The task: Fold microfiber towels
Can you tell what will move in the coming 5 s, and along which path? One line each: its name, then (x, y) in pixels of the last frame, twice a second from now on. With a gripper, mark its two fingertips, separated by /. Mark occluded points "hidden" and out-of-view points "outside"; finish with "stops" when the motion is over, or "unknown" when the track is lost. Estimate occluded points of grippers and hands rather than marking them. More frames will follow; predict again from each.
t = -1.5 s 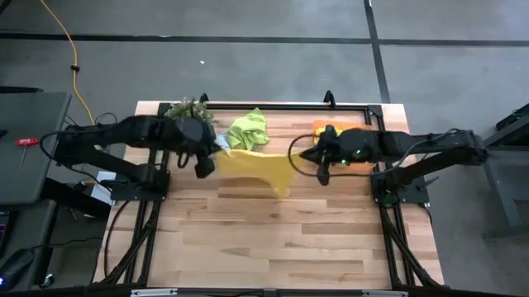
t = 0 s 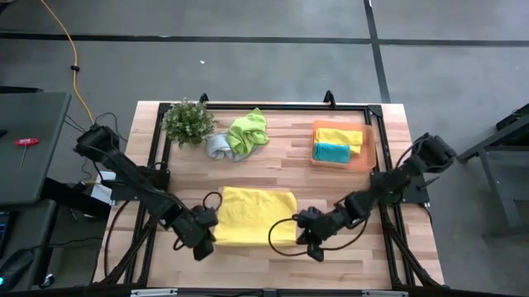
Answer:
robot's left gripper: (215, 240)/(215, 240) (226, 203)/(226, 203) (224, 189)/(224, 189) (223, 186)/(224, 189) (221, 187)/(222, 196) (222, 216)/(218, 224) (220, 214)/(218, 223) (221, 215)/(219, 223) (221, 219)/(219, 227) (220, 226)/(219, 229) (215, 233)/(215, 234)
robot's right gripper: (297, 242)/(297, 242) (295, 204)/(295, 204) (297, 200)/(297, 200) (295, 199)/(296, 198) (293, 198)/(298, 190) (294, 206)/(297, 196) (291, 214)/(292, 203) (293, 240)/(292, 228) (292, 233)/(292, 223) (294, 226)/(294, 225) (295, 229)/(295, 229)

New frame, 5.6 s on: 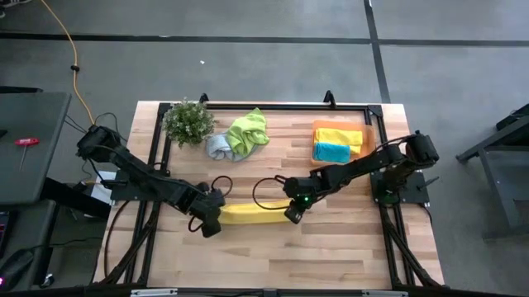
yellow microfiber towel: (255, 213) (255, 212) (255, 209) (255, 209) (255, 209) (255, 209) (255, 209) (255, 209) (269, 204) stops
robot's left gripper: (217, 214)/(217, 214) (217, 211)/(217, 211) (215, 204)/(216, 205) (210, 192)/(213, 200) (218, 203)/(217, 212) (218, 205)/(218, 212) (217, 207)/(217, 213) (218, 206)/(218, 213) (224, 211)/(223, 217) (233, 207)/(233, 209) (240, 210)/(240, 210)
robot's right gripper: (291, 212)/(291, 212) (291, 208)/(291, 208) (288, 203)/(292, 198) (287, 191)/(292, 184) (292, 210)/(295, 200) (295, 220)/(299, 211) (286, 214)/(294, 211) (281, 212)/(289, 211) (305, 202)/(306, 202) (313, 201)/(313, 201) (293, 207)/(293, 207)

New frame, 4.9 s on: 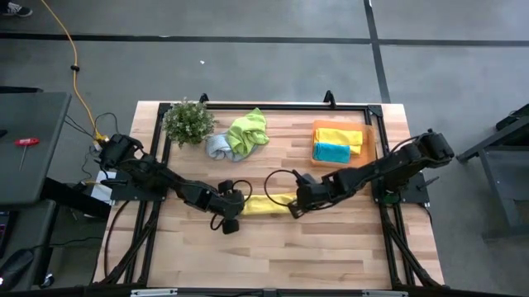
yellow microfiber towel: (270, 204) (263, 203) (259, 202) stops
robot's left gripper: (241, 209)/(241, 210) (241, 210)/(241, 210) (243, 210)/(243, 210) (243, 210)/(243, 210) (244, 209)/(244, 209) (239, 208)/(239, 208) (242, 203)/(242, 203) (249, 205)/(249, 205) (247, 200)/(247, 200) (240, 190)/(240, 190) (227, 203)/(227, 203)
robot's right gripper: (297, 206)/(297, 206) (279, 203)/(279, 203) (260, 204)/(260, 204) (254, 206)/(254, 206) (252, 205)/(253, 204) (251, 207)/(255, 203) (272, 203)/(275, 196) (269, 204)/(269, 204) (273, 205)/(273, 205) (274, 201)/(274, 201) (263, 193)/(264, 184)

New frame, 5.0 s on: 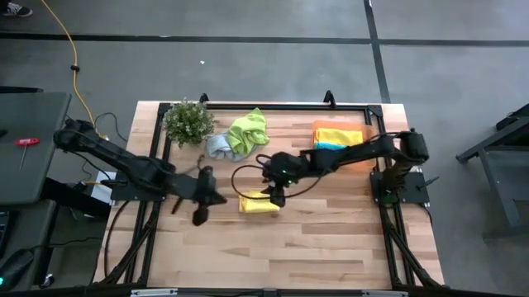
yellow microfiber towel: (259, 201) (259, 201) (260, 202) (269, 195) (294, 167) (336, 123) (336, 133) stops
robot's left gripper: (227, 203)/(227, 203) (217, 207)/(217, 207) (216, 207)/(216, 207) (214, 212)/(214, 212) (214, 212)/(214, 212) (216, 208)/(216, 208) (216, 207)/(216, 207) (217, 206)/(217, 206) (217, 204)/(217, 204) (226, 173)/(226, 173) (236, 143)/(238, 149)
robot's right gripper: (263, 193)/(264, 184) (259, 202)/(258, 187) (267, 204)/(267, 193) (276, 204)/(276, 204) (297, 172)/(297, 172) (340, 127)/(340, 127) (337, 133)/(337, 133) (339, 134)/(340, 133) (342, 134)/(345, 127) (314, 114)/(318, 108) (305, 147)/(310, 141)

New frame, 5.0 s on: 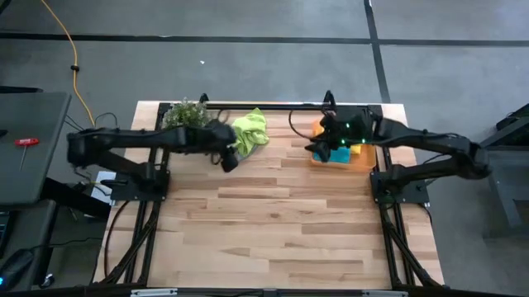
green microfiber towel: (247, 132) (247, 132) (249, 132) (251, 139) (252, 178) (259, 191) (267, 191) (262, 198) (259, 207) (265, 202) (264, 201)
robot's left gripper: (236, 143)/(238, 149) (235, 137)/(239, 144) (232, 141)/(234, 145) (245, 147)/(245, 147) (235, 201)/(235, 201) (259, 189)/(259, 189) (261, 181)/(261, 181) (260, 186)/(260, 186) (257, 209)/(257, 209) (254, 183)/(254, 183) (250, 203)/(250, 203)
robot's right gripper: (305, 147)/(310, 141) (303, 155)/(308, 147) (303, 154)/(308, 147) (302, 154)/(307, 146) (300, 164)/(304, 155) (300, 190)/(301, 181) (302, 208)/(303, 197) (296, 223)/(297, 212) (313, 196)/(315, 185) (309, 193)/(312, 182) (292, 188)/(295, 177)

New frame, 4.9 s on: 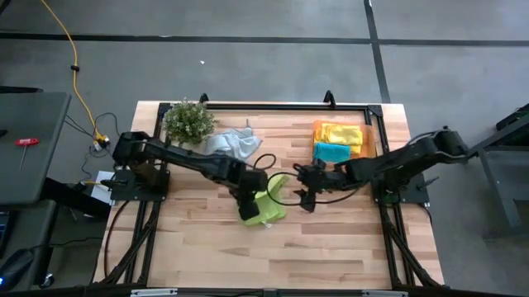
green microfiber towel: (264, 200) (264, 202) (264, 202) (264, 201) (265, 188) (275, 183) (280, 186) (282, 188) (281, 188) (281, 186) (273, 173)
robot's left gripper: (251, 200)/(251, 200) (251, 201)/(251, 201) (251, 200)/(251, 200) (244, 196)/(244, 196) (231, 173)/(231, 173) (232, 172)/(233, 176) (256, 198)/(257, 206) (269, 208)/(269, 217) (270, 211)/(270, 219) (263, 209)/(263, 210) (244, 159)/(244, 159)
robot's right gripper: (294, 191)/(297, 180) (287, 193)/(288, 182) (288, 190)/(289, 182) (289, 185)/(289, 185) (299, 171)/(299, 171) (302, 168)/(302, 168) (303, 175)/(303, 175) (303, 175)/(303, 175) (303, 175)/(303, 175) (303, 175)/(303, 175) (305, 155)/(305, 155)

